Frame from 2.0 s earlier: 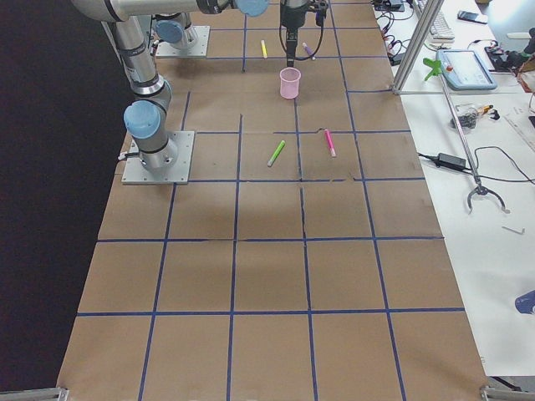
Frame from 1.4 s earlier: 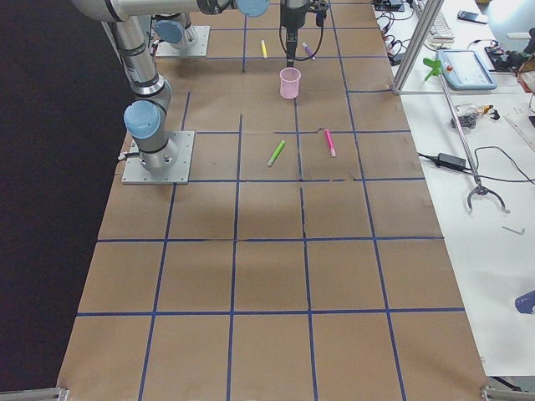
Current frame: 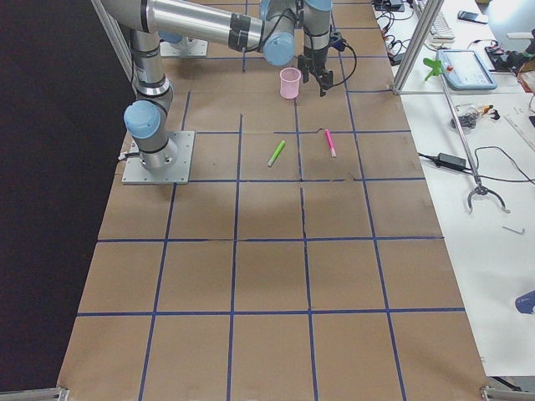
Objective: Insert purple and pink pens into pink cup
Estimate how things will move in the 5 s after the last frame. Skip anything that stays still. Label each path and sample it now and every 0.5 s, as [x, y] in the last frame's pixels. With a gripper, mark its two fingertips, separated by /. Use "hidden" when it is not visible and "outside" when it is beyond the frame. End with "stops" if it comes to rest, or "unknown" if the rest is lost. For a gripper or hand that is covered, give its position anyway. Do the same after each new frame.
pink pen: [330, 143] [330, 143] [330, 143] [330, 143] [330, 143] [330, 143] [330, 143] [330, 143] [332, 135] [335, 116] [338, 98]
robot's left gripper: outside outside [304, 2]/[288, 7] [315, 19]/[298, 23] [324, 33]/[308, 37] [322, 44]/[306, 48] [318, 50]/[302, 52] [316, 47]/[301, 49] [316, 49]/[300, 52] [316, 50]/[301, 52] [313, 48]/[306, 49]
robot's right gripper: [307, 85]/[322, 97] [313, 108]/[333, 117] [317, 127]/[338, 128] [318, 132]/[338, 129] [317, 134]/[337, 132] [318, 133]/[335, 131] [318, 134]/[333, 132] [318, 135]/[333, 133] [323, 135]/[328, 134] [333, 125]/[337, 124] [336, 89]/[340, 89]

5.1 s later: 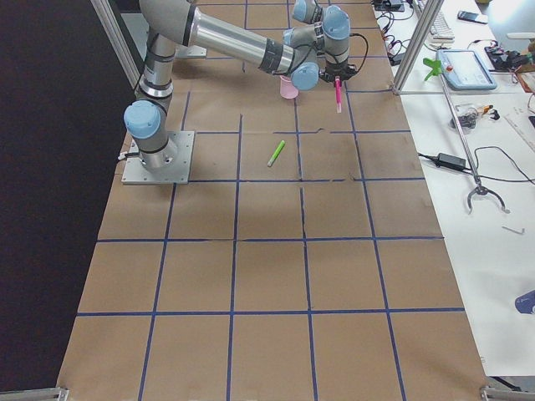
pink pen: [339, 95] [322, 71] [309, 55] [304, 57] [299, 59] [295, 62] [295, 66] [294, 71] [292, 76] stops
purple pen: hidden hidden hidden hidden hidden [309, 49] [310, 39] [311, 23] [311, 10] hidden hidden
robot's left gripper: [313, 47]/[306, 48] [311, 47]/[308, 48] [312, 47]/[307, 48] [312, 48]/[307, 49] [312, 49]/[309, 50] [313, 47]/[310, 48] [316, 36]/[312, 36] [315, 21]/[312, 22] [308, 12]/[305, 13] [289, 3]/[285, 4] [282, 2]/[278, 3]
robot's right gripper: [335, 85]/[339, 84] [321, 55]/[325, 55] [306, 35]/[310, 35] [297, 34]/[301, 34] [293, 41]/[297, 41] [294, 46]/[297, 46] [292, 51]/[296, 51] [292, 56]/[296, 56] [292, 59]/[299, 60] [289, 58]/[305, 61] [283, 54]/[301, 60]

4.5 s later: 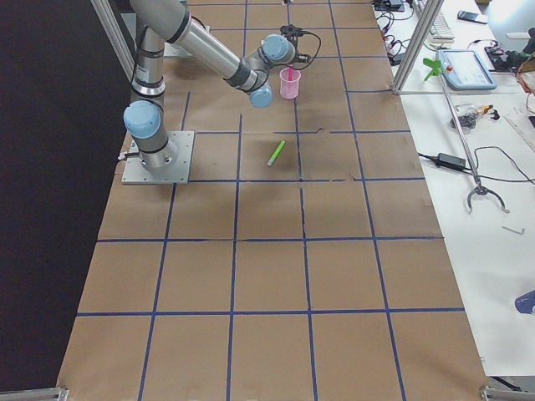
purple pen: hidden hidden hidden hidden [299, 44] [296, 55] [292, 66] [291, 74] [291, 80] stops
robot's left gripper: [289, 3]/[285, 4] [282, 2]/[278, 3] [283, 10]/[280, 10] [296, 26]/[292, 27] [306, 44]/[303, 45] [308, 64]/[305, 66] [296, 68]/[293, 70] [294, 70]/[290, 71] [298, 68]/[292, 71] [306, 56]/[289, 65] [301, 32]/[287, 41]
robot's right gripper: [289, 58]/[305, 61] [283, 54]/[301, 60] [283, 46]/[300, 60] [290, 47]/[291, 65] [286, 46]/[284, 62] [285, 49]/[283, 65] stops

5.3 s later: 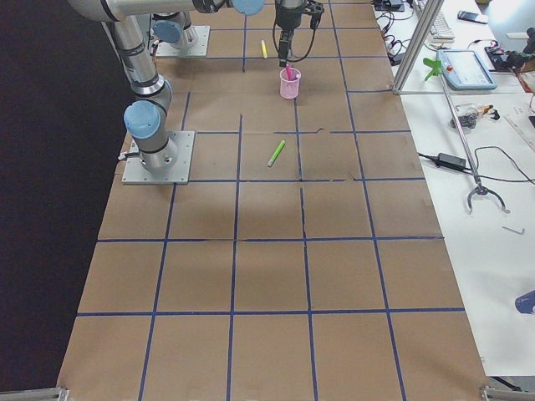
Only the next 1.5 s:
robot's left gripper: [292, 14]/[283, 22] outside/[274, 3] outside outside

